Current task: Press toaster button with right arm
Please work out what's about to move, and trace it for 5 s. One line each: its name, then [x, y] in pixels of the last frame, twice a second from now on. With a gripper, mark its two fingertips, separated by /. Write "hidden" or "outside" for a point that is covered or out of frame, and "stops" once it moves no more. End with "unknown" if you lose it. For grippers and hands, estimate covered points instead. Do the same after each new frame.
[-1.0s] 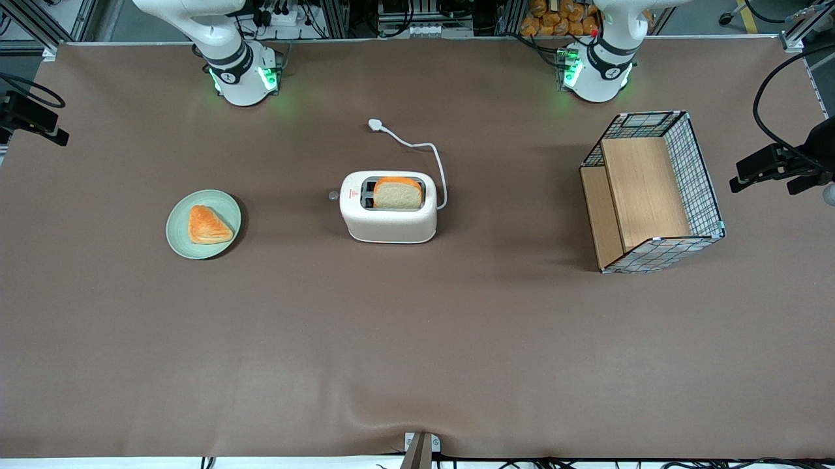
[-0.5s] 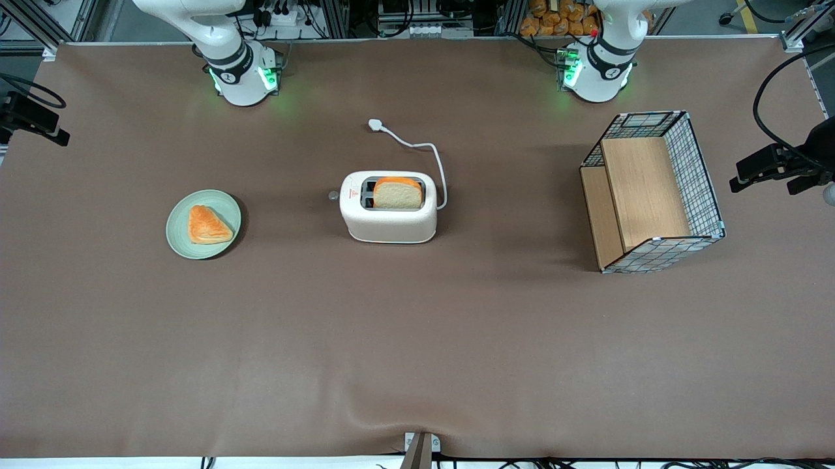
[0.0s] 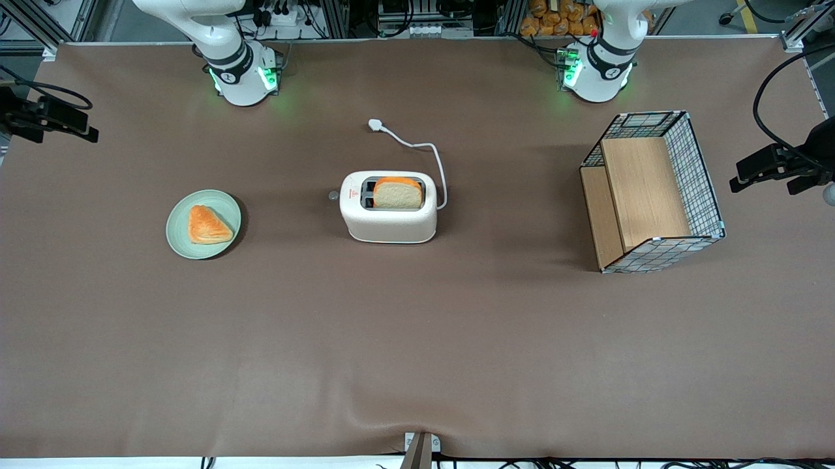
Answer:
gripper: [46, 138]/[97, 137] [121, 151]/[162, 145] [222, 172]/[246, 167] [286, 182]/[287, 182] [313, 191]/[314, 191] [327, 191]/[328, 191] [330, 192]/[330, 192] [336, 195]/[336, 194] [337, 197]/[337, 197] [340, 201]/[340, 201] [341, 203]/[341, 203]

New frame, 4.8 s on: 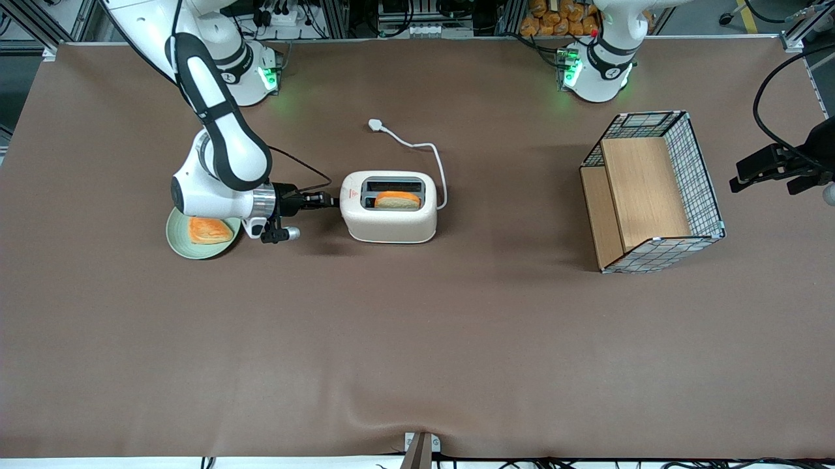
gripper: [340, 202]/[341, 202] [342, 205]/[342, 205] [340, 207]/[340, 207] [310, 224]/[318, 221] [245, 241]/[270, 229] [161, 242]/[194, 227] [94, 204]/[137, 197] [42, 174]/[89, 175] [30, 166]/[78, 171] [27, 158]/[76, 162] [28, 158]/[80, 160]

